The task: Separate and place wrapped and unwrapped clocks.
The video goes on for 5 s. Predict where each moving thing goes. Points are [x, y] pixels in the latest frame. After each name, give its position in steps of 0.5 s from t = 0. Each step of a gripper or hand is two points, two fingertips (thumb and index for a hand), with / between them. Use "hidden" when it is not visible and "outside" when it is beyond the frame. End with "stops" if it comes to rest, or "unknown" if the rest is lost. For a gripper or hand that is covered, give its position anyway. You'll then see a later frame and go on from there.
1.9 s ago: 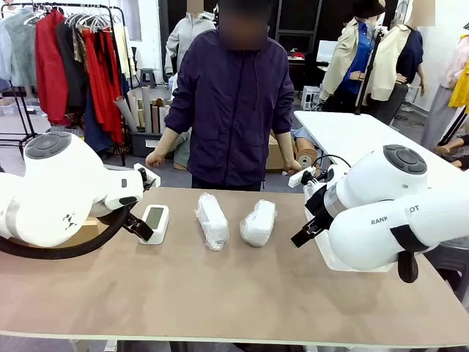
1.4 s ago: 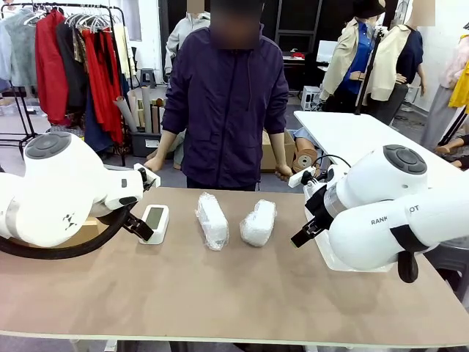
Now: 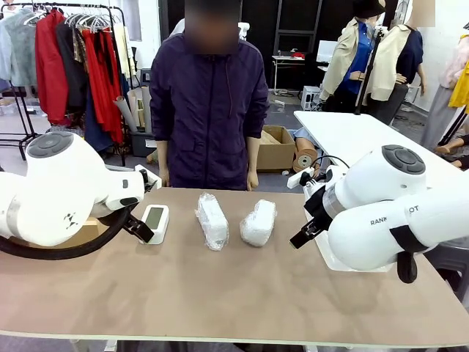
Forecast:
hand on the left: [166, 184]/[164, 188] [174, 185]/[171, 189] [181, 185]/[178, 190] [187, 185]/[184, 190] [188, 185]/[185, 190] [190, 185]/[187, 190] [190, 185]/[186, 190] [190, 185]/[186, 190] [191, 186]/[187, 191] [191, 182]/[187, 187] [192, 176]/[188, 180]
hand on the right: [249, 188]/[254, 191] [255, 189]/[259, 192] [261, 190]/[265, 192] [266, 190]/[269, 193] [267, 190]/[270, 193] [269, 190]/[272, 193] [271, 190]/[274, 193] [272, 190]/[275, 193] [271, 190]/[274, 194] [267, 189]/[271, 193] [262, 189]/[266, 192]
robot's left gripper: [148, 240]/[125, 224] [157, 234]/[138, 216] [143, 215]/[139, 194] [139, 210]/[142, 189] [138, 209]/[142, 187] [125, 177]/[135, 156] [116, 161]/[127, 143] [107, 156]/[118, 140] stops
robot's right gripper: [316, 227]/[294, 243] [300, 222]/[283, 242] [311, 199]/[307, 222] [312, 187]/[312, 209] [312, 186]/[312, 209] [316, 152]/[321, 174] [326, 138]/[332, 157] [336, 134]/[341, 152] stops

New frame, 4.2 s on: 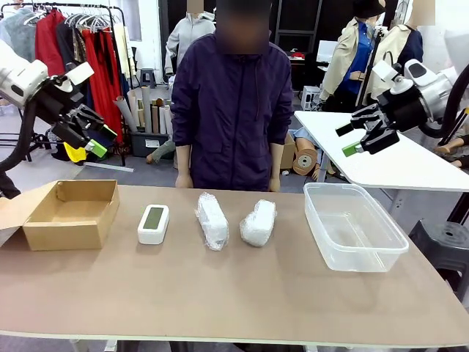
hand on the left: [191, 186]/[187, 191] [192, 179]/[187, 184] [188, 170]/[182, 173] [173, 164]/[163, 171] [174, 173]/[157, 187] [176, 171]/[160, 185] [180, 169]/[164, 181] stops
hand on the right: [270, 190]/[274, 194] [265, 189]/[269, 192] [259, 188]/[263, 191] [254, 188]/[257, 191] [254, 187]/[257, 190] [257, 188]/[260, 192] [262, 189]/[266, 193] stops

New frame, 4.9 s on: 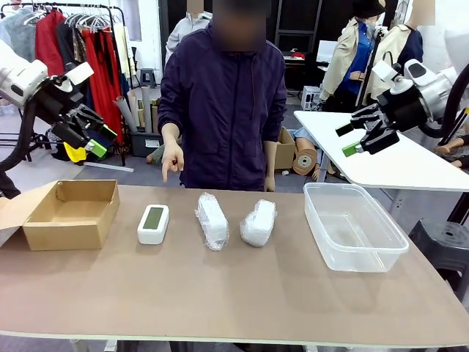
robot's right gripper: [338, 134]/[344, 151] [335, 135]/[341, 152] [294, 128]/[290, 139] [272, 120]/[253, 125] [255, 117]/[235, 121] [258, 117]/[237, 121] [243, 124]/[214, 125] [210, 129]/[176, 126] [189, 157]/[154, 154] [188, 161]/[154, 158] [183, 172]/[149, 170]

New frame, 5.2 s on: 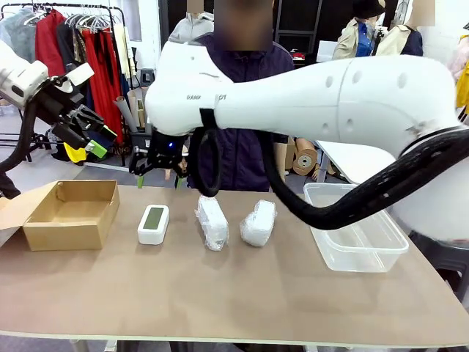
white digital clock: [153, 224] [153, 224] [153, 224] [153, 224] [153, 224] [153, 224] [154, 224] [154, 224] [155, 224] [158, 209] [162, 190]
robot's right gripper: [176, 187]/[141, 185] [176, 198]/[142, 196] [175, 202]/[143, 200] [172, 212]/[141, 211] [170, 216]/[139, 215] [173, 221]/[142, 220] [168, 218]/[138, 216] [170, 225]/[140, 222] [168, 227]/[143, 224] [165, 215]/[141, 212] [155, 187]/[128, 182]

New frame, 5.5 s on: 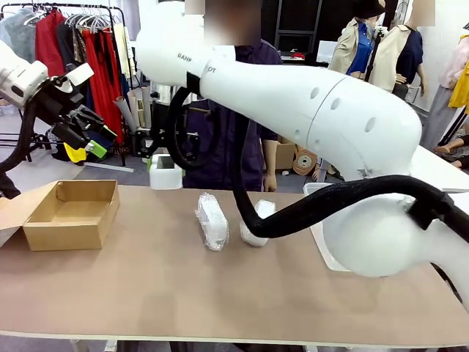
white digital clock: [166, 172] [195, 143] [213, 125] [217, 117] [221, 109] [224, 106] [234, 100] [279, 90] [327, 100] [343, 137] [360, 174]
hand on the left: outside [182, 180]/[180, 184] [184, 161]/[184, 167] outside outside outside outside outside outside outside outside
robot's right gripper: [178, 173]/[149, 170] [209, 146]/[178, 145] [229, 124]/[199, 126] [239, 106]/[209, 106] [238, 109]/[209, 109] [238, 109]/[209, 109] [247, 100]/[218, 98] [291, 91]/[264, 85] [349, 95]/[324, 90] [374, 92]/[347, 92] [383, 150]/[354, 151]

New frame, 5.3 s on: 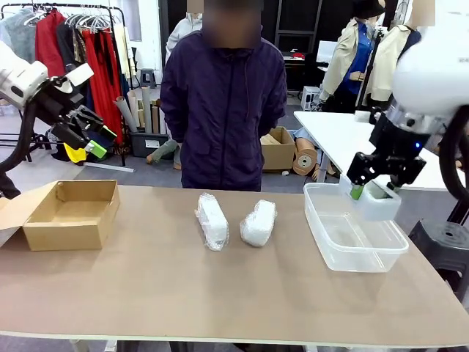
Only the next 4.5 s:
white digital clock: [370, 197] [369, 197] [366, 194] [356, 192] [350, 195] [350, 198] [349, 207] [349, 222] [345, 227] [344, 228]
robot's right gripper: [385, 195]/[357, 194] [383, 198]/[355, 197] [383, 197]/[354, 196] [370, 189]/[345, 187] [359, 195]/[336, 193] [362, 198]/[339, 195] [363, 209]/[340, 206] [360, 221]/[338, 218] [356, 228]/[334, 224] [356, 227]/[333, 223]

